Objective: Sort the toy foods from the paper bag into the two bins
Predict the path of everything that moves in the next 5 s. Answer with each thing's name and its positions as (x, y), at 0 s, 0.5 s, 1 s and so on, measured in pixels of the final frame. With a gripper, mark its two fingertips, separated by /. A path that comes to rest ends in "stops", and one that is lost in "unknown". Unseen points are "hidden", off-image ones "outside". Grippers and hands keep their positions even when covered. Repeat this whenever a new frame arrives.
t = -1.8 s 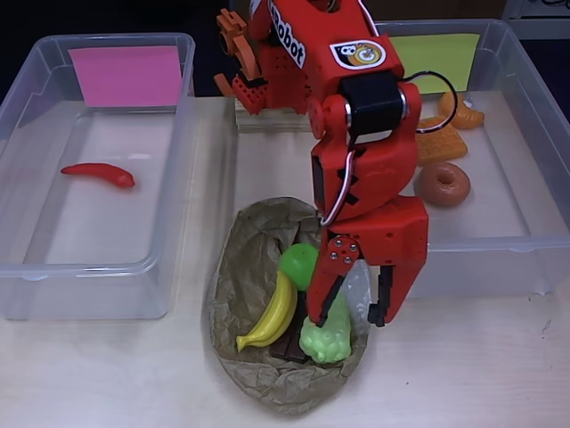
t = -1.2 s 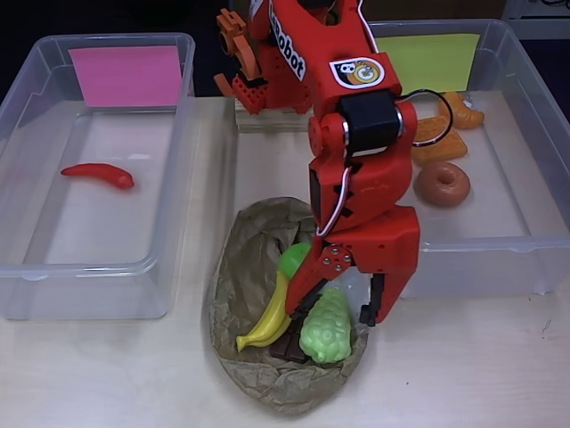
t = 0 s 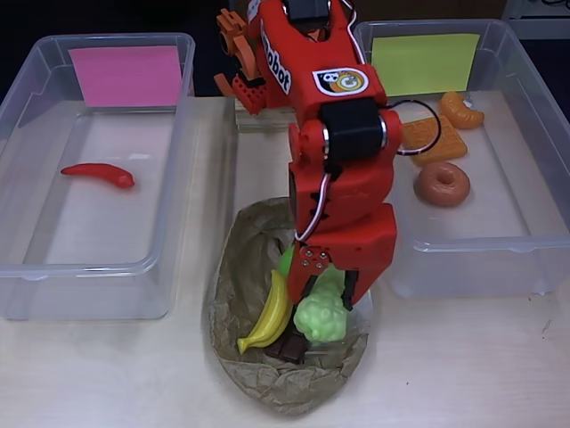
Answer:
light green toy grapes: (322, 307) (273, 190) (135, 119) (109, 110) (117, 131) (117, 137) stops
gripper: (346, 306)/(318, 306) (305, 195)/(275, 194) (169, 127)/(145, 119) (122, 123)/(110, 110) (128, 142)/(123, 129) (136, 136)/(128, 111) (88, 105)/(67, 76) (125, 154)/(79, 136) (234, 243)/(183, 243) (287, 280)/(244, 276) (307, 304)/(263, 300)

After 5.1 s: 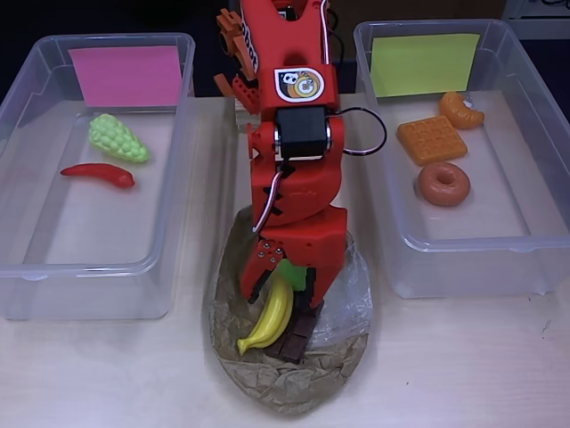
yellow toy bananas: (273, 315) (284, 317) (269, 263) (178, 159) (124, 151) (121, 182) (129, 192) (127, 200) (124, 208) stops
round green toy lime: (299, 267) (304, 262) (306, 258) stops
gripper: (308, 308)/(264, 304) (307, 311)/(296, 310) (305, 270)/(299, 270) (218, 155)/(211, 154) (146, 149)/(142, 147) (152, 185)/(148, 183) (160, 194)/(144, 186) (126, 183)/(101, 173) (142, 161)/(118, 156) (309, 222)/(275, 234) (335, 231)/(280, 259)

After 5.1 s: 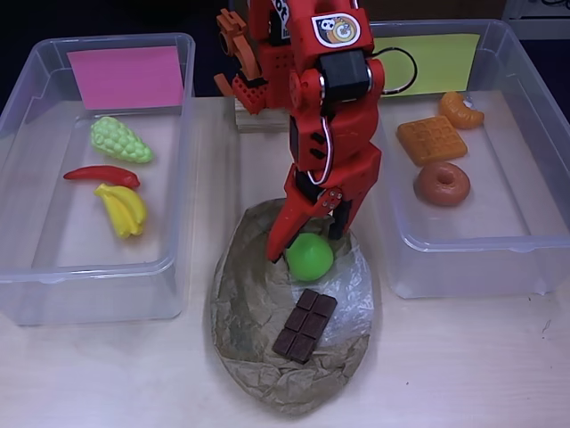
light green toy grapes: (119, 140) (119, 140) (119, 140) (119, 140) (119, 140) (119, 140) (119, 140) (112, 140) (102, 141) stops
round green toy lime: (309, 257) (305, 266) (305, 265) (296, 240) (237, 175) (194, 142) (150, 109) (149, 120) (171, 147) (172, 121) (166, 121)
gripper: (336, 234)/(282, 261) (330, 246)/(280, 274) (328, 258)/(292, 279) (321, 240)/(292, 255) (228, 138)/(187, 138) (156, 98)/(133, 82) (149, 116)/(128, 97) (152, 115)/(118, 84) (113, 94)/(52, 56) (211, 178)/(165, 173) (298, 262)/(260, 266)

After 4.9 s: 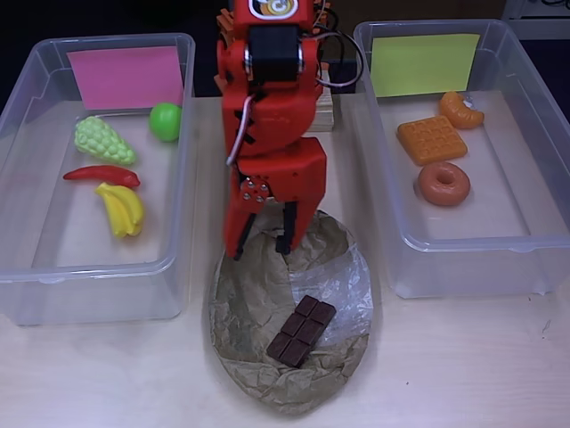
round green toy lime: (167, 122) (166, 119) (167, 121) (175, 118) (174, 116) (170, 115) (167, 111) stops
brown toy chocolate bar: (302, 331) (302, 331) (302, 331) (302, 333) (307, 336) (298, 317) (319, 232) (390, 112) (401, 111) (398, 140) (396, 159)
gripper: (281, 249)/(243, 254) (334, 299)/(288, 303) (345, 322)/(282, 326) (344, 332)/(283, 334) (339, 335)/(295, 337) (324, 312)/(322, 312) (311, 223)/(311, 223) (382, 101)/(382, 101) (481, 89)/(480, 89) (459, 99)/(425, 97) (450, 99)/(407, 95)

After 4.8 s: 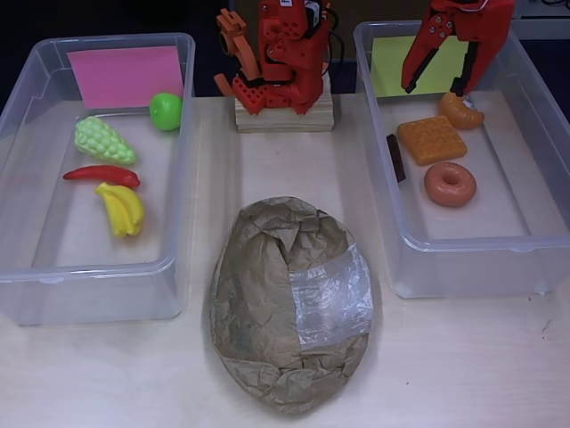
gripper: (460, 99)/(419, 97) (415, 110)/(395, 110) (322, 162)/(322, 162) (291, 179)/(290, 179) (279, 184)/(279, 184) (276, 175)/(276, 175) stops

